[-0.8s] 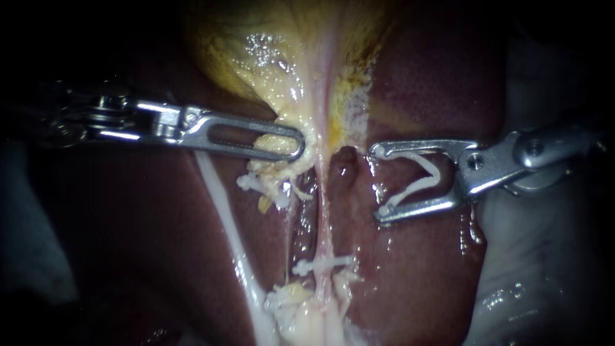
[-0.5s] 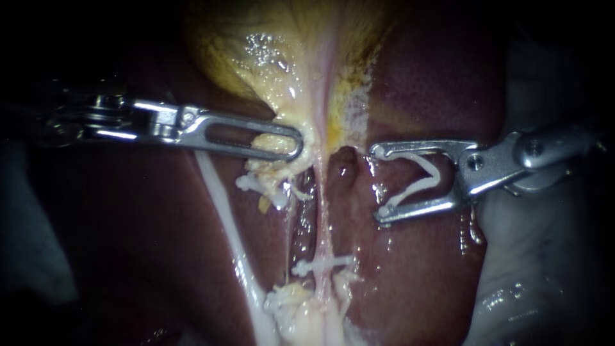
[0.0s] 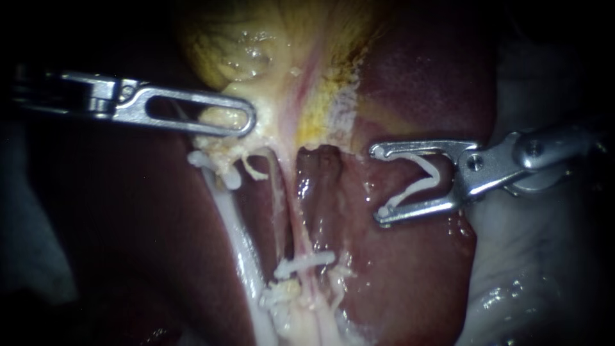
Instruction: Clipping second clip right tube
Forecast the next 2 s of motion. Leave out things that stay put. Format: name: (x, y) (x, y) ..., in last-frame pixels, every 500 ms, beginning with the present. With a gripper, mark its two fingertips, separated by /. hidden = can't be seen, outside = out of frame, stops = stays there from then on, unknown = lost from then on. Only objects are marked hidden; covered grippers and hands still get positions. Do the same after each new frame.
white surgical clip: (410, 182) (393, 190) (345, 216) (315, 235) (298, 250)
right gripper: (371, 150)/(376, 219) (356, 160)/(358, 226) (314, 190)/(310, 249) (285, 217)/(280, 261) (264, 240)/(263, 268)

